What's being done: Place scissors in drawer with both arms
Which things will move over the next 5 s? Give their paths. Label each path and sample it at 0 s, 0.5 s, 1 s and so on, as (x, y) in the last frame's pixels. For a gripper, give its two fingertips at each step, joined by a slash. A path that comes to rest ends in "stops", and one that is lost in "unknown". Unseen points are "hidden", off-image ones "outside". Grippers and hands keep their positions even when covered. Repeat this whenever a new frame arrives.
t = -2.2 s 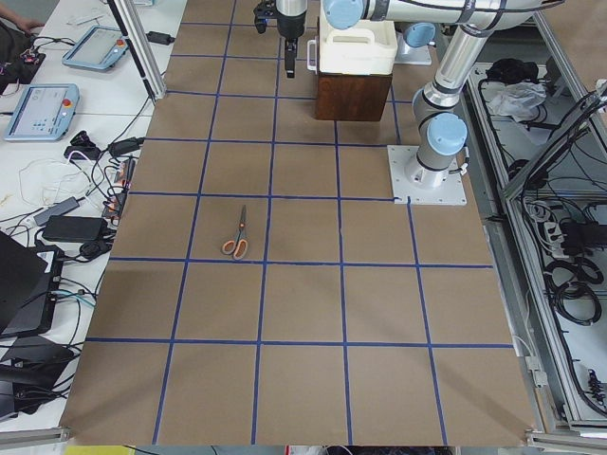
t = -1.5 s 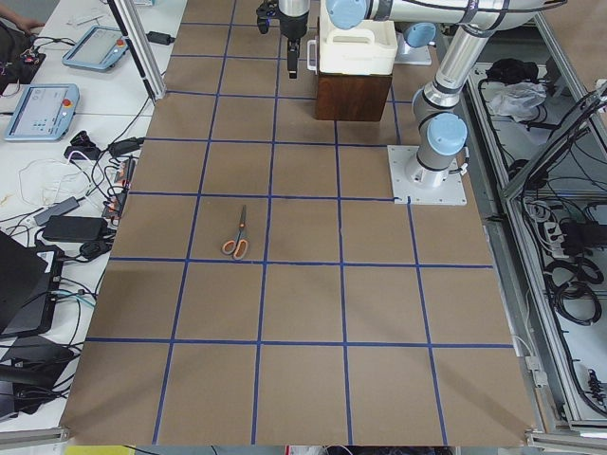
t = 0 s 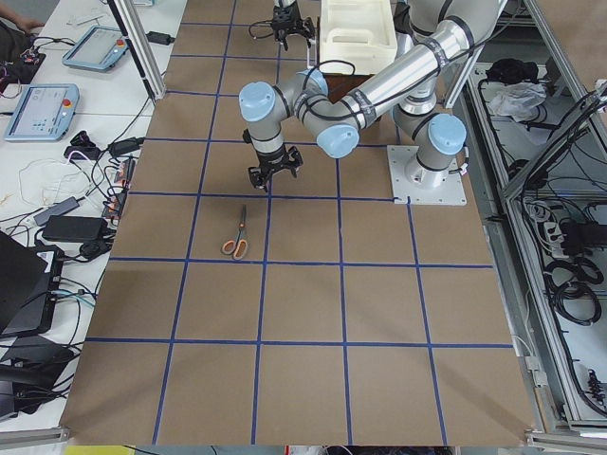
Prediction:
orange-handled scissors: (237, 237) (237, 237) (237, 237) (237, 237) (238, 237) (239, 237) (238, 236) (237, 235) (236, 234) (237, 222) (239, 206)
wooden drawer with white handle: (340, 64) (340, 64) (340, 64) (340, 64) (333, 63) (325, 63) (318, 63) (312, 63) (305, 63) (301, 63) (298, 63)
robot's left gripper: (268, 190)/(293, 177) (241, 213)/(270, 212) (233, 226)/(258, 231) (230, 230)/(253, 235) (231, 233)/(255, 236) (234, 235)/(255, 237) (237, 234)/(249, 236) (238, 233)/(247, 235) (237, 232)/(246, 233) (236, 220)/(245, 221) (238, 198)/(247, 200)
robot's right gripper: (310, 50)/(289, 52) (312, 56)/(291, 60) (311, 60)/(290, 64) (308, 63)/(290, 66) (304, 64)/(290, 66) (298, 64)/(284, 66) (288, 66)/(275, 67) (282, 65)/(268, 66) (276, 68)/(262, 69) (273, 69)/(259, 70) (269, 69)/(255, 70)

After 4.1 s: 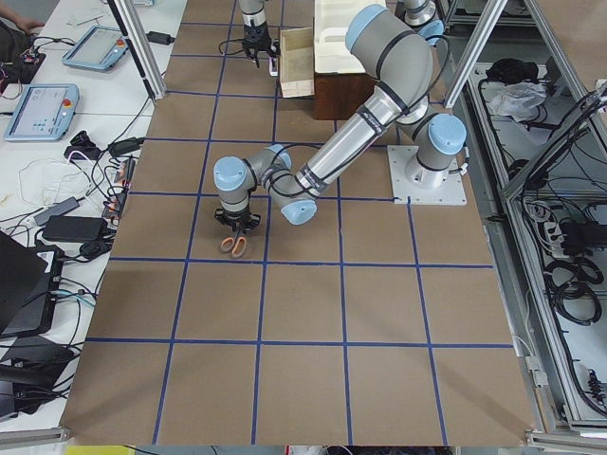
orange-handled scissors: (236, 234) (238, 218) (239, 201) (240, 188) (242, 184) (246, 171) (255, 139) (264, 106) (275, 79) (285, 60) (291, 59)
wooden drawer with white handle: (303, 63) (300, 63) (297, 63) (294, 63) stops
robot's left gripper: (236, 230)/(245, 232) (236, 213)/(245, 215) (238, 194)/(247, 196) (241, 185)/(250, 186) (241, 184)/(251, 185) (243, 171)/(253, 172) (250, 140)/(260, 141) (260, 110)/(269, 110) (273, 78)/(282, 78) (283, 62)/(291, 61) (288, 60)/(296, 60)
robot's right gripper: (275, 69)/(261, 70) (272, 69)/(258, 70) (268, 69)/(254, 70) (264, 69)/(250, 69) (262, 68)/(249, 68) (263, 59)/(243, 58) (259, 17)/(239, 9) outside outside outside outside

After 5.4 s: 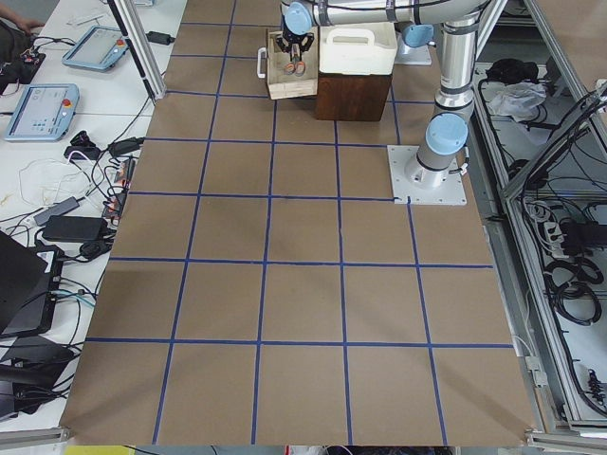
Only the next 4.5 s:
robot's left gripper: (292, 62)/(300, 61) (295, 65)/(302, 65) (296, 68)/(303, 67) (295, 67)/(304, 66) (289, 57)/(301, 56) (279, 59)/(293, 56) (270, 68)/(290, 57) (282, 65)/(290, 47) (293, 68)/(293, 48) (294, 69)/(293, 49)

